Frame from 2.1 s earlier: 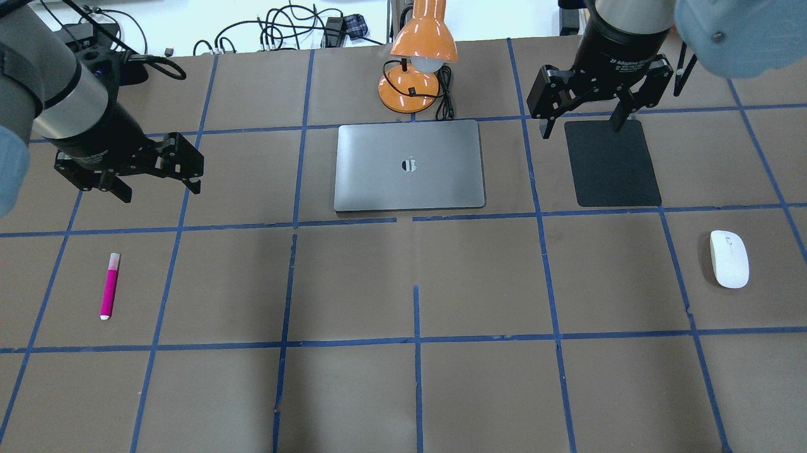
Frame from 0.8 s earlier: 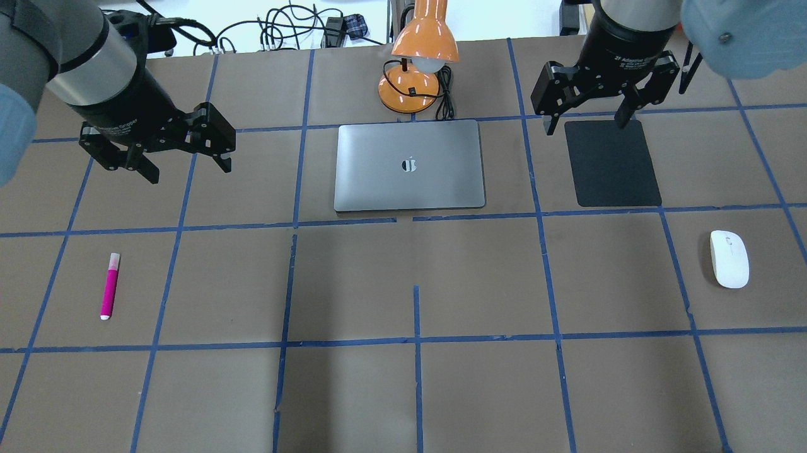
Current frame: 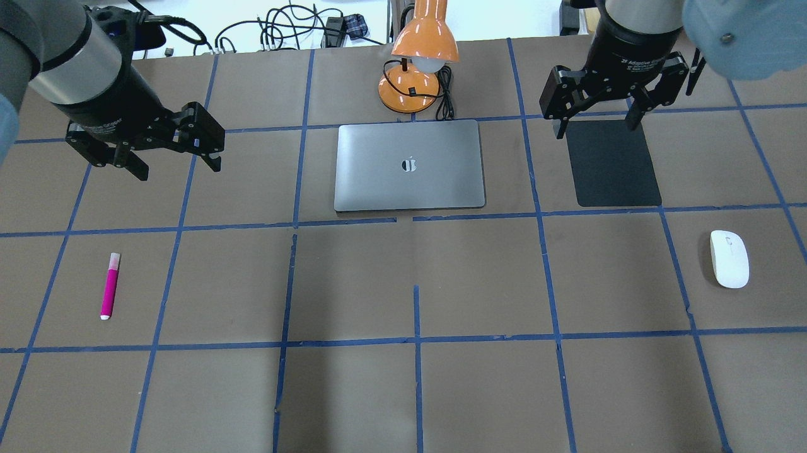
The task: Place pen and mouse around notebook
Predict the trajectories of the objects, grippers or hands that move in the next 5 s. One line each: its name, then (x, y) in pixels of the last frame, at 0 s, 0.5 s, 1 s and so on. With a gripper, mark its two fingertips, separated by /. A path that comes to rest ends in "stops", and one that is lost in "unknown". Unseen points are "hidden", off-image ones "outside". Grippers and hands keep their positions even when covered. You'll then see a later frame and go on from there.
pink pen: (110, 286) (110, 286) (110, 286) (110, 286) (110, 286) (110, 286) (110, 286) (108, 285) (108, 279) (155, 267) (253, 253)
white computer mouse: (729, 259) (729, 259) (729, 259) (729, 259) (729, 259) (729, 259) (729, 259) (722, 237) (682, 196) (639, 168) (623, 163)
robot's left gripper: (151, 173)/(216, 165) (151, 173)/(216, 165) (126, 183)/(190, 174) (74, 240)/(126, 226) (70, 263)/(115, 257) (86, 279)/(126, 274) (97, 285)/(129, 281) (110, 284)/(119, 283) (108, 277)/(116, 276) (148, 253)/(157, 251) (249, 237)/(256, 232)
robot's right gripper: (559, 132)/(626, 126) (597, 154)/(659, 152) (669, 187)/(728, 185) (707, 233)/(761, 233) (706, 251)/(757, 252) (704, 258)/(752, 257) (706, 261)/(746, 259) (716, 252)/(749, 251) (659, 193)/(692, 191) (602, 160)/(631, 158) (598, 160)/(627, 157)

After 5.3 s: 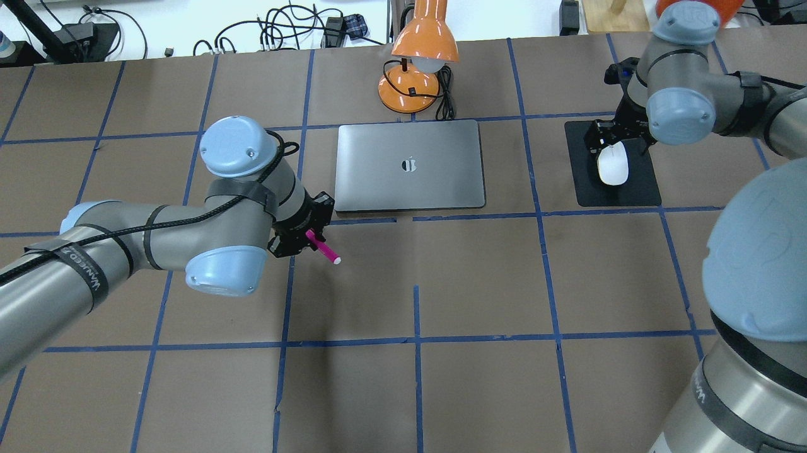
pink pen: (318, 243) (352, 252) (394, 250) (416, 248) stops
robot's left gripper: (312, 241)/(318, 235) (367, 256)/(371, 248) (407, 245)/(409, 238) (416, 251)/(418, 243) (402, 265)/(416, 229) (340, 255)/(382, 225) (244, 233)/(304, 219) (182, 189)/(245, 183) (182, 154)/(245, 147) (194, 152)/(256, 148) (193, 148)/(256, 144)
robot's right gripper: (596, 154)/(639, 151) (602, 132)/(651, 126) (588, 133)/(648, 123) (569, 153)/(637, 141) (557, 143)/(623, 131) (556, 127)/(620, 117) (548, 124)/(613, 116) (536, 125)/(601, 117) stops

